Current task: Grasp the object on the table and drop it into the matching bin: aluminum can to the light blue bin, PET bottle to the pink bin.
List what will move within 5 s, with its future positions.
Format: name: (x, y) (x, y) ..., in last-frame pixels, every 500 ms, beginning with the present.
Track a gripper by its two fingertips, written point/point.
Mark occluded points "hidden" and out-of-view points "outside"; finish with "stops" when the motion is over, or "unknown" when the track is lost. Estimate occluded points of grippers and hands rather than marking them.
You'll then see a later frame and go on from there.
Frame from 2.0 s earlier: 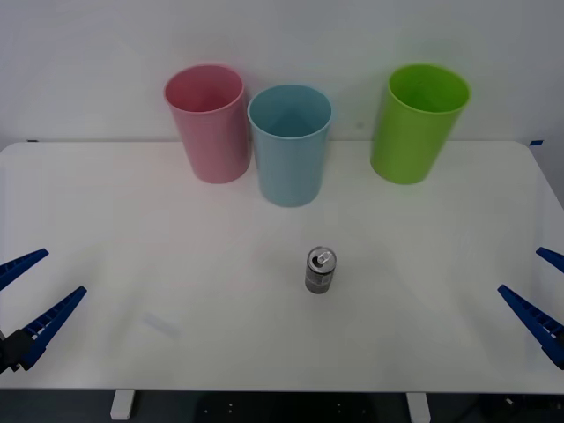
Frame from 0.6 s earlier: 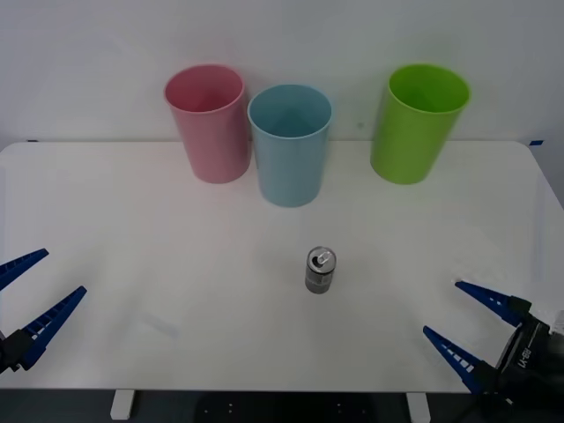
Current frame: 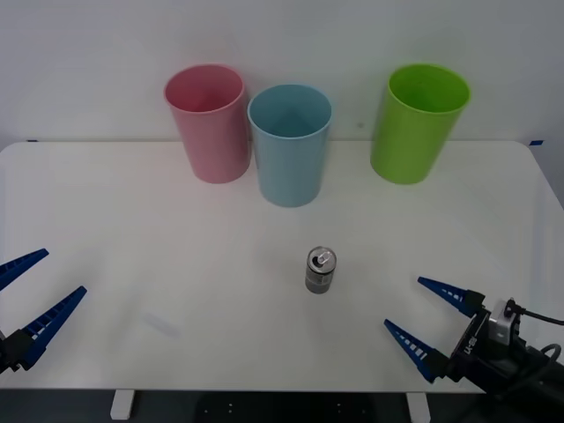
silver aluminum can: (321, 270) (321, 270) (321, 270) (321, 270) (321, 270) (321, 270) (320, 271) (325, 267) (337, 258) (345, 231) (354, 200)
robot's right gripper: (390, 321)/(420, 282) (359, 307)/(391, 273) (335, 302)/(370, 270) (312, 293)/(349, 262) (297, 284)/(335, 255) (289, 280)/(328, 251) (296, 274)/(321, 255) (307, 263)/(309, 262) (319, 250)/(322, 248) (345, 221)/(347, 219) (349, 190)/(350, 187)

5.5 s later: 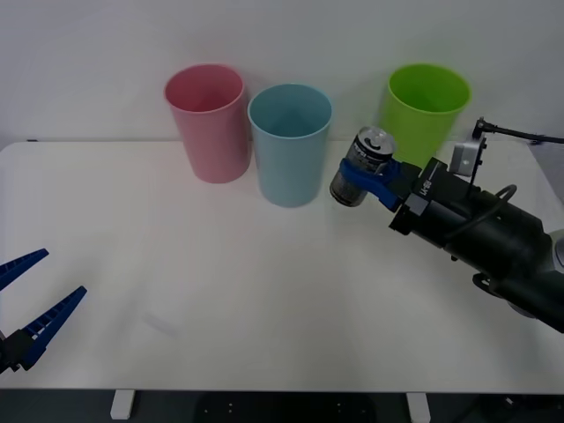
silver aluminum can: (362, 167) (351, 138) (340, 110) (324, 91) (309, 73) (298, 63) (294, 63) hidden hidden hidden hidden
robot's right gripper: (344, 155)/(346, 153) (333, 129)/(335, 127) (322, 96)/(324, 95) (308, 69)/(310, 68) (293, 51)/(296, 50) (283, 51)/(286, 50) (281, 52)/(289, 50) (260, 62)/(306, 51) (269, 74)/(315, 58) (296, 107)/(340, 83) (326, 158)/(366, 124)

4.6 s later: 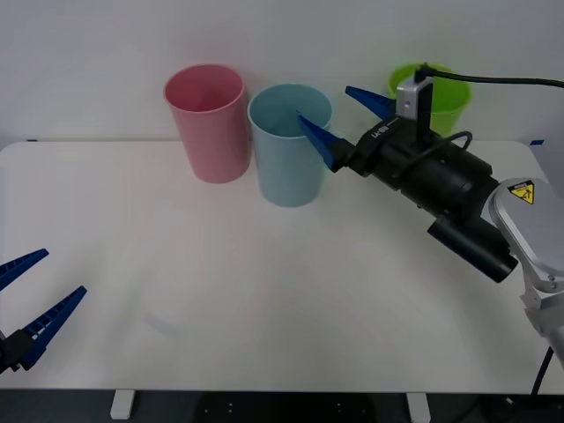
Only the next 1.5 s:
robot's right gripper: (301, 116)/(345, 90) (331, 169)/(370, 133) (353, 224)/(389, 181) (386, 271)/(416, 224)

